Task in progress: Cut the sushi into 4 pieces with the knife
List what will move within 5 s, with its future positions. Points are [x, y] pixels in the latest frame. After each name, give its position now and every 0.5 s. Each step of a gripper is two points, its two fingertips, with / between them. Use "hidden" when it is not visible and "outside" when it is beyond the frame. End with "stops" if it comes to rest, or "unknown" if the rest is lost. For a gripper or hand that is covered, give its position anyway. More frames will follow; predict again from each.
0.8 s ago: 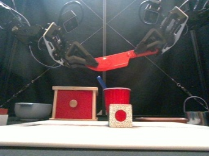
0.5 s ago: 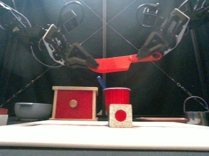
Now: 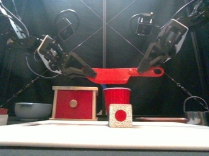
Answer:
red plastic knife: [122, 75] [126, 87] [127, 94] [126, 96] [127, 104] [126, 113] [130, 113] [130, 103] [130, 92] [130, 94] [131, 103]
robot's left gripper: [83, 78]/[82, 77] [85, 88]/[84, 87] [84, 96]/[82, 95] [82, 100]/[81, 100] [80, 104]/[79, 104] [77, 121]/[76, 121] [83, 119]/[83, 119] [86, 108]/[85, 108] [84, 85]/[82, 84] [81, 100]/[80, 99] [81, 103]/[80, 103]
robot's right gripper: [141, 73]/[141, 73] [145, 84]/[145, 84] [146, 90]/[146, 90] [146, 92]/[145, 92] [146, 93]/[146, 93] [147, 110]/[147, 110] [147, 109]/[147, 110] [144, 99]/[144, 99] [148, 81]/[148, 81] [149, 89]/[149, 89] [150, 93]/[150, 93]

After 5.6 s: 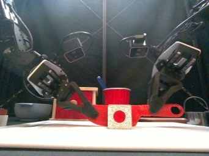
red plastic knife: [131, 114] [131, 114] [131, 113] [128, 97] [130, 93] [133, 95] [133, 107] [133, 114] [132, 114] [132, 114] [127, 102]
robot's left gripper: [75, 127]/[74, 127] [78, 125]/[77, 126] [84, 120]/[83, 120] [84, 101]/[82, 101] [79, 99]/[77, 99] [78, 104]/[76, 103] [74, 121]/[72, 121] [71, 130]/[69, 130] [72, 130]/[70, 130] [80, 121]/[78, 121] [81, 109]/[77, 108]
robot's right gripper: [151, 111]/[151, 111] [148, 111]/[148, 111] [146, 110]/[146, 110] [143, 91]/[143, 91] [150, 82]/[149, 82] [151, 90]/[150, 91] [153, 102]/[153, 102] [154, 112]/[154, 112] [151, 111]/[150, 111] [150, 109]/[149, 110] [145, 95]/[145, 95]

